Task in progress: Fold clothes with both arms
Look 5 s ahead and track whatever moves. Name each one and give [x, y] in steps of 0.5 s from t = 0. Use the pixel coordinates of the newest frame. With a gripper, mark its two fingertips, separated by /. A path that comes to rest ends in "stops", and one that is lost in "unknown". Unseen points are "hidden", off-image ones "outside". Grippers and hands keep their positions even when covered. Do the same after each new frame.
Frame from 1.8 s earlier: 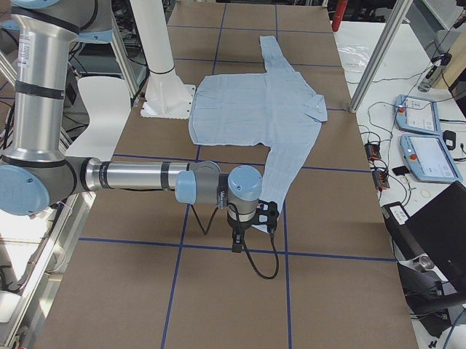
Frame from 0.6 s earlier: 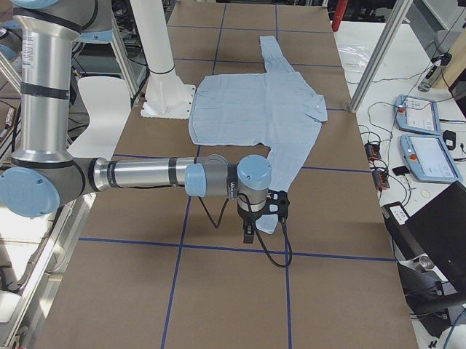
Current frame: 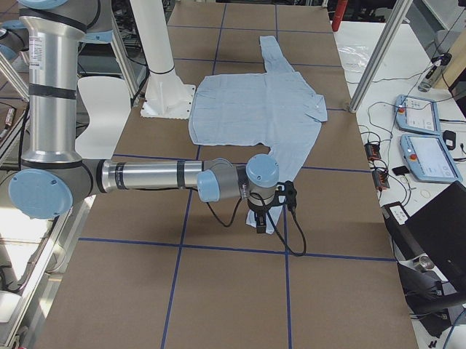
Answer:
robot's right gripper: [257, 204]/[259, 228] [271, 197]/[275, 218] [270, 208]/[274, 229] [266, 212]/[270, 231] [263, 215]/[267, 233] [261, 219]/[264, 235] [261, 220]/[264, 233] [263, 224]/[263, 227] [266, 218]/[266, 218] [272, 187]/[272, 187] [285, 129]/[285, 129]

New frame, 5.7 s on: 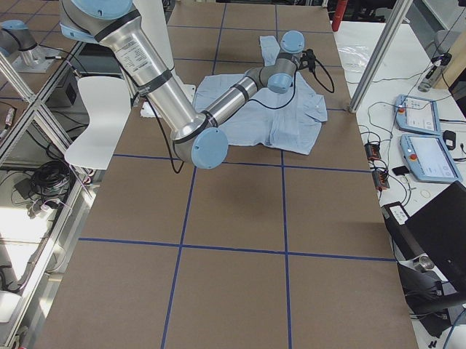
robot's left gripper: outside outside outside outside outside outside/[275, 4] [270, 11]/[273, 16] [268, 18]/[270, 24] [265, 27]/[266, 33] [264, 33]/[265, 39] [265, 34]/[266, 40]
robot's right gripper: [286, 82]/[286, 82] [284, 72]/[284, 72] [280, 75]/[280, 76] [277, 70]/[280, 79] [278, 69]/[282, 81] [284, 93]/[289, 106] [291, 128]/[299, 142] [288, 139]/[297, 156] [286, 139]/[294, 156] [285, 138]/[294, 154] [282, 132]/[291, 148]

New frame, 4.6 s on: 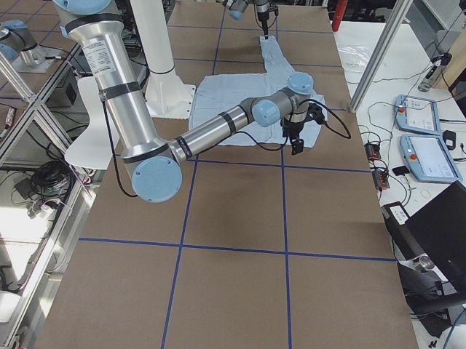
robot's left gripper: [265, 33]/[266, 39] [265, 34]/[266, 40] [265, 35]/[265, 40] [266, 36]/[266, 39] [268, 37]/[268, 37] [269, 35]/[269, 35] [275, 32]/[275, 32] [286, 36]/[286, 36] [288, 48]/[288, 48] [287, 58]/[287, 58] [290, 71]/[290, 71]
robot's right gripper: [285, 138]/[294, 154] [282, 132]/[290, 148] [281, 130]/[290, 146] [281, 131]/[289, 147] [280, 133]/[289, 149] [279, 136]/[287, 153] [274, 146]/[282, 163] [268, 161]/[276, 178] [267, 165]/[275, 182] stops

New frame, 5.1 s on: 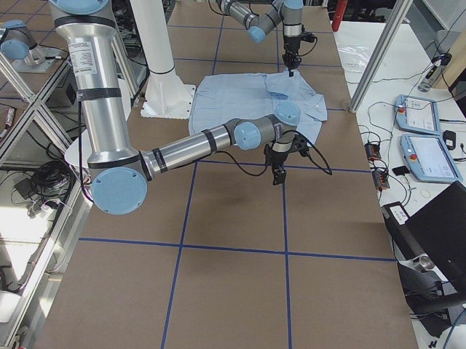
robot's left gripper: [290, 77]/[290, 77] [284, 98]/[284, 98] [278, 109]/[279, 110] [276, 104]/[283, 108] [273, 97]/[280, 102] [263, 79]/[267, 85] [254, 60]/[255, 67] [250, 54]/[249, 61] [246, 50]/[244, 56] stops
robot's right gripper: [267, 166]/[275, 184] [267, 166]/[275, 184] [268, 164]/[276, 182] [269, 163]/[276, 180] [268, 156]/[275, 173] [265, 146]/[268, 164] [254, 138]/[256, 154] [241, 128]/[241, 144] [227, 123]/[226, 138] [214, 123]/[212, 137] [208, 129]/[205, 143]

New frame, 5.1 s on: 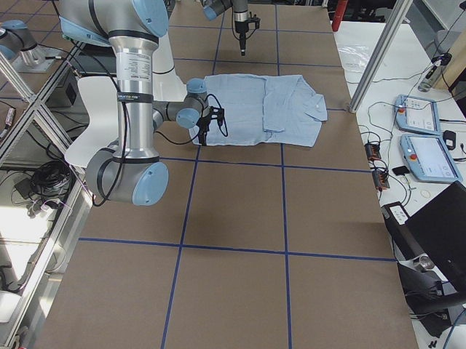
robot's left gripper: [244, 50]/[243, 56] [244, 50]/[243, 56] [244, 50]/[243, 56] [244, 50]/[243, 56] [244, 50]/[243, 56] [244, 50]/[243, 56] [244, 50]/[244, 56] [244, 50]/[244, 56] [244, 50]/[243, 56] [231, 59]/[233, 65] [219, 67]/[221, 74]
robot's right gripper: [207, 131]/[205, 145] [206, 134]/[204, 147] [204, 136]/[202, 147] [203, 138]/[201, 148] [201, 139]/[199, 148] [200, 140]/[199, 147] [200, 141]/[199, 147] [199, 143]/[199, 144] [202, 140]/[202, 140] [204, 138]/[204, 138] [207, 135]/[207, 135]

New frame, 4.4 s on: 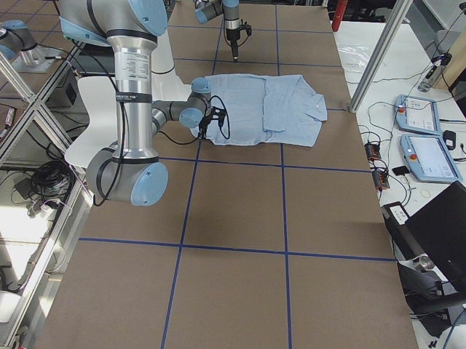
robot's left gripper: [234, 57]/[235, 63] [220, 67]/[222, 73] [216, 69]/[218, 76] [211, 73]/[212, 80] [210, 74]/[211, 80] [210, 75]/[211, 80] [209, 76]/[210, 80] [209, 77]/[210, 80] [209, 79]/[209, 79] [210, 76]/[210, 76] [219, 69]/[219, 69]
robot's right gripper: [204, 138]/[204, 138] [207, 136]/[207, 136] [208, 134]/[208, 134] [208, 134]/[208, 134] [208, 134]/[208, 134] [208, 134]/[208, 134] [208, 135]/[208, 135] [208, 135]/[208, 135] [209, 134]/[209, 134] [211, 133]/[211, 133] [220, 128]/[220, 128]

